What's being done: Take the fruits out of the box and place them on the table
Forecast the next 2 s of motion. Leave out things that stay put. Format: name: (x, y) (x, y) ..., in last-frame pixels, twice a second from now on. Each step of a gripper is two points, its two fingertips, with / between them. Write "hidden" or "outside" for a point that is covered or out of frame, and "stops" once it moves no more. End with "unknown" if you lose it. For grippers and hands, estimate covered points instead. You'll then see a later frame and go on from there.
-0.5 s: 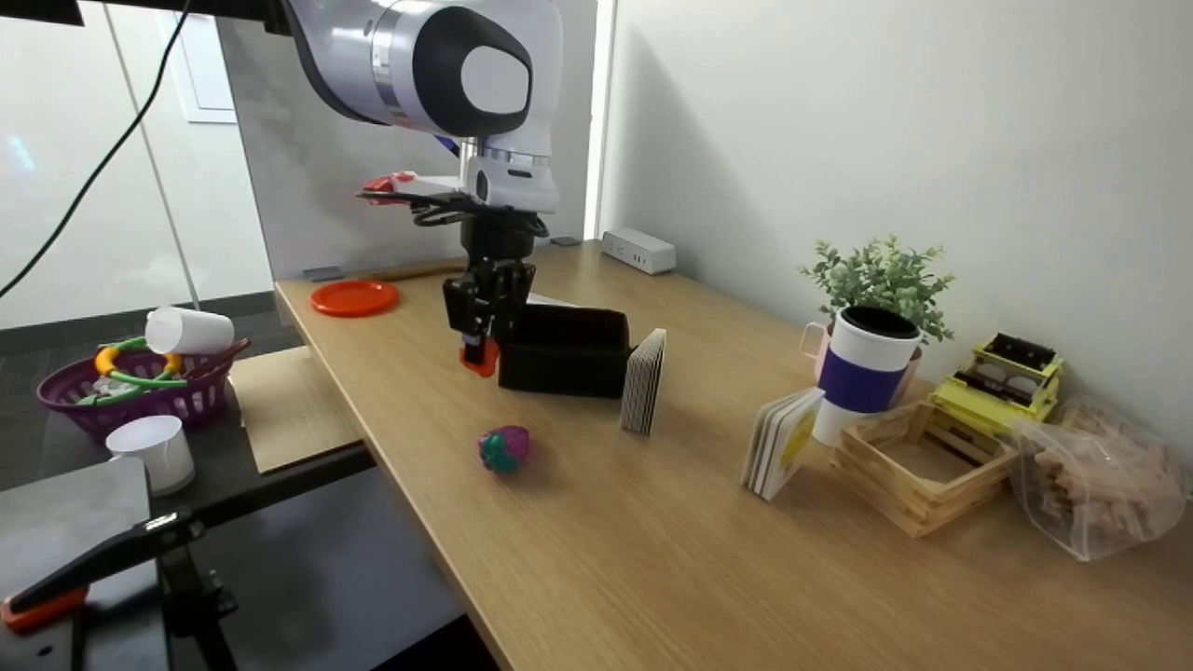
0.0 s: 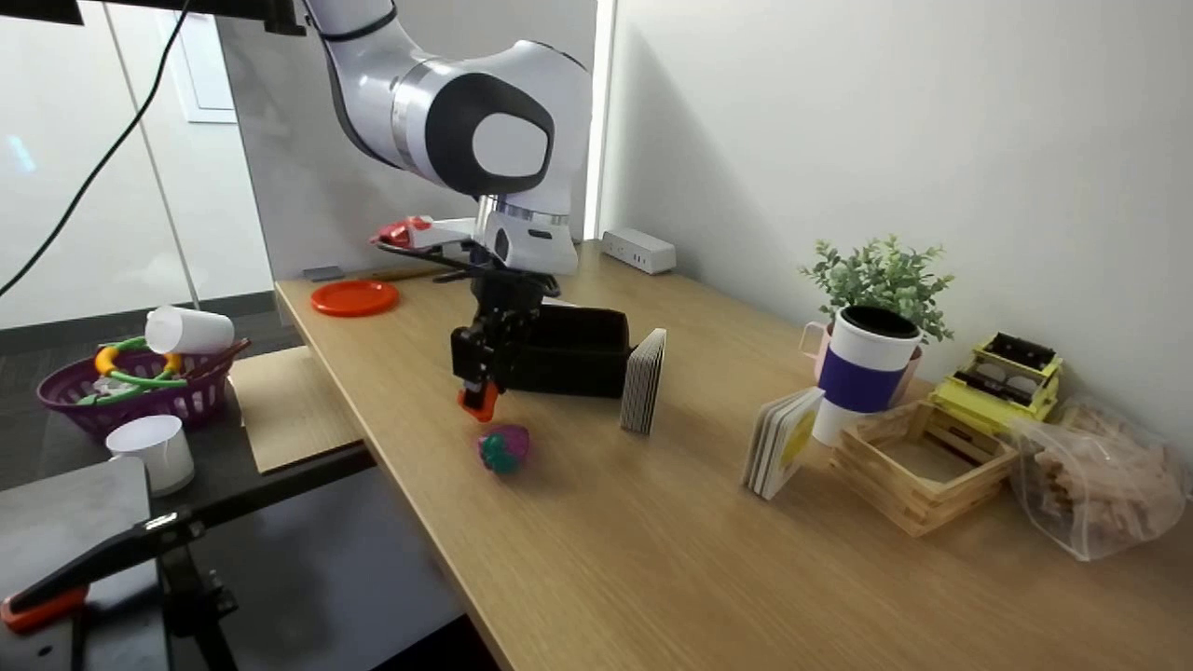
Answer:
gripper: (475, 405)/(495, 390) (493, 413)/(511, 397) (490, 398)/(524, 370) (492, 355)/(533, 331) (471, 295)/(520, 275)

